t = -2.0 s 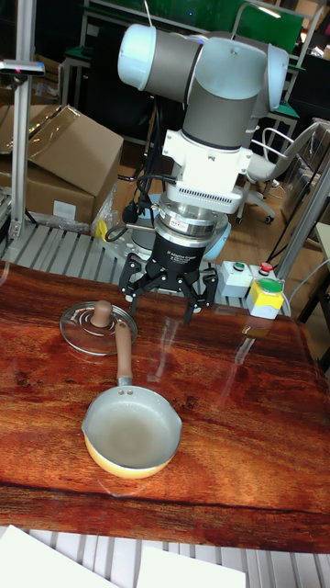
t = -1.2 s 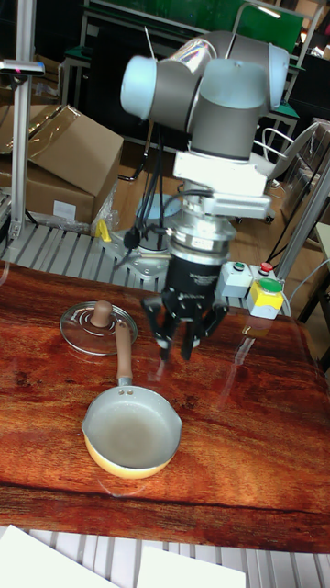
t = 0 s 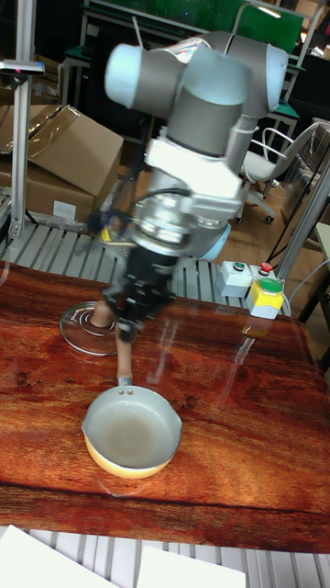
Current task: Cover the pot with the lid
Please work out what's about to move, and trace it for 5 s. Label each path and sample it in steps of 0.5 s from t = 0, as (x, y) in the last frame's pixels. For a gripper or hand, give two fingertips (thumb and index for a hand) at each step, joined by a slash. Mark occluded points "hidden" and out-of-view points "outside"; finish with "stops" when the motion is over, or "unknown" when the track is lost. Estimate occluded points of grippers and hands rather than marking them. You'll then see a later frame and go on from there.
black two-finger gripper: (123, 340)/(128, 341) (88, 325)/(93, 326) (77, 321)/(84, 322) (82, 323)/(92, 325) (87, 325)/(101, 328) (85, 327)/(104, 330) (79, 329)/(107, 333) (79, 324)/(107, 330) (80, 322)/(106, 328) (83, 320)/(106, 325) (87, 318)/(106, 323)

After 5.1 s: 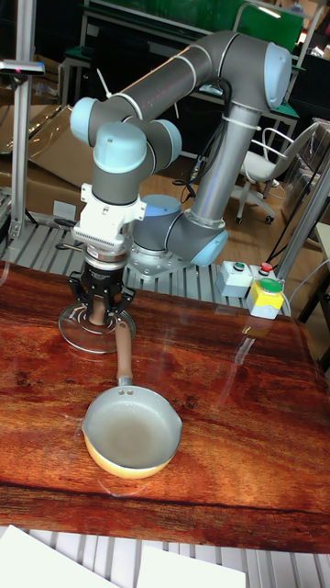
glass lid with brown knob: (97, 326) (97, 325) (98, 323) (98, 323) (99, 322) (99, 322) (99, 321) (98, 321) (97, 320) (92, 318) (87, 315)
yellow pot with brown handle: (131, 423) (131, 423) (131, 423) (120, 419) (101, 413) (82, 407) (78, 406) stops
black two-finger gripper: (88, 317)/(106, 322) (87, 317)/(107, 322) (86, 317)/(109, 322) (87, 315)/(110, 320) (90, 311)/(111, 316) (92, 308)/(112, 312) (91, 308)/(111, 312) (90, 308)/(110, 312) (89, 308)/(108, 313) (85, 306)/(105, 310) (80, 303)/(101, 307)
human hand: outside outside (200, 424)/(196, 450) (181, 425)/(176, 448) (149, 427)/(143, 445) (118, 428)/(109, 442) (167, 430)/(160, 443) (235, 432)/(232, 446) (303, 433)/(304, 448) (320, 435)/(319, 449) (323, 437)/(320, 449)

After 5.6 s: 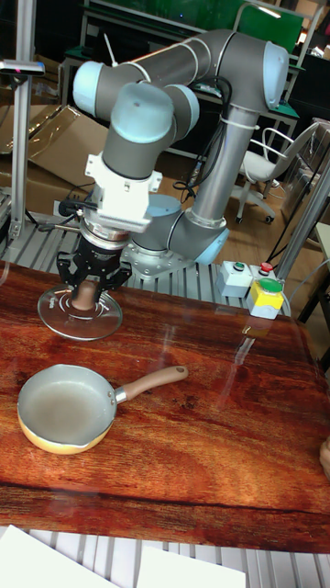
glass lid with brown knob: (80, 311) (83, 315) (85, 319) (83, 323) (75, 328) (75, 343) (74, 359) (75, 371) (77, 363) (79, 356) (82, 348)
yellow pot with brown handle: (78, 406) (78, 406) (78, 406) (78, 406) (78, 406) (78, 406) (78, 406) (80, 403) (90, 391) (101, 378) (109, 366)
black two-finger gripper: (74, 299)/(96, 302) (77, 303)/(99, 304) (79, 307)/(102, 306) (78, 311)/(100, 309) (71, 316)/(93, 313) (72, 332)/(92, 326) (73, 348)/(91, 340) (74, 360)/(91, 349) (77, 354)/(90, 344) (79, 349)/(90, 338) (82, 342)/(91, 331)
human hand: (327, 439)/(322, 450) (327, 440)/(322, 452) (327, 441)/(322, 454) (327, 442)/(322, 455) (327, 442)/(322, 455) (327, 442)/(322, 455) (327, 442)/(322, 455) (319, 436)/(314, 449) (278, 403)/(272, 418) (238, 370)/(230, 387) (205, 342)/(197, 361)

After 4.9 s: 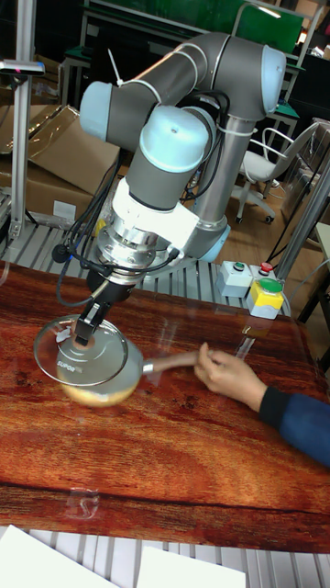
glass lid with brown knob: (81, 350) (87, 340) (93, 330) (99, 324) (106, 324) (106, 325) (106, 327) (105, 329) (104, 331) (102, 333) (98, 334)
yellow pot with brown handle: (109, 368) (110, 357) (111, 346) (112, 339) (113, 339) (113, 338) (113, 338) (113, 339) (112, 340) (111, 341) (107, 342)
black two-finger gripper: (81, 344)/(90, 333) (86, 333)/(98, 323) (91, 323)/(106, 312) (96, 316)/(114, 306) (101, 314)/(120, 307) (101, 315)/(121, 309) (100, 317)/(121, 312) (99, 318)/(120, 315) (98, 320)/(119, 317) (96, 322)/(117, 319) (94, 323)/(116, 319)
human hand: (205, 343)/(197, 362) (204, 339)/(195, 357) (202, 334)/(193, 351) (230, 347)/(221, 365) (301, 385)/(294, 405) (319, 414)/(314, 433) (323, 441)/(321, 458) (326, 463)/(326, 478) stops

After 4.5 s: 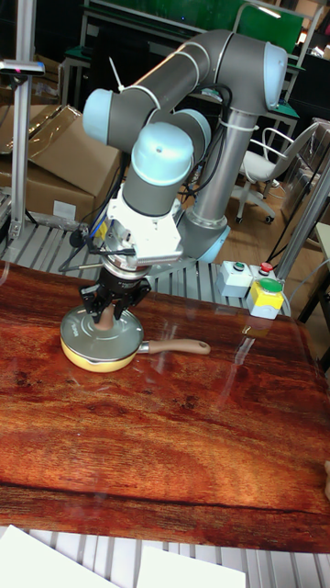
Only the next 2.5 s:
glass lid with brown knob: (102, 333) (98, 334) (95, 335) (91, 336) stops
yellow pot with brown handle: (111, 341) (107, 342) (104, 343) (100, 344) stops
black two-finger gripper: (96, 322)/(117, 319) (94, 323)/(116, 319) (92, 323)/(116, 319) (91, 324)/(115, 319) (110, 322)/(123, 320) (126, 320)/(129, 320)
human hand: (326, 462)/(326, 478) (326, 462)/(326, 478) (326, 462)/(326, 478) (326, 462)/(326, 478) (328, 467)/(326, 481) (328, 470)/(327, 484)

